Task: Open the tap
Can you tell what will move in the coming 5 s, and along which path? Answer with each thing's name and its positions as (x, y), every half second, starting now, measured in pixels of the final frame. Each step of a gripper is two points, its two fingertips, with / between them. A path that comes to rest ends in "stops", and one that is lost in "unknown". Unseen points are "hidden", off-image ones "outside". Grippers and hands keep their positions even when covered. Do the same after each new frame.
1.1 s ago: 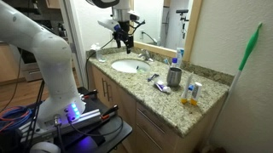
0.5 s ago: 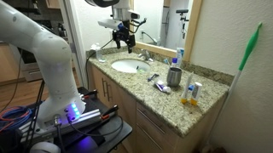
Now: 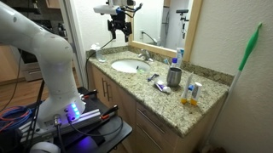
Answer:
black robot gripper: (114, 39)/(127, 42) (112, 41)/(124, 44) (109, 44)/(121, 46) (115, 44)/(126, 47) (122, 44)/(130, 47) (125, 45)/(133, 47) (128, 46)/(136, 48) (133, 47)/(140, 50) (138, 49)/(144, 51) (141, 50)/(144, 51) (143, 49)/(145, 49)

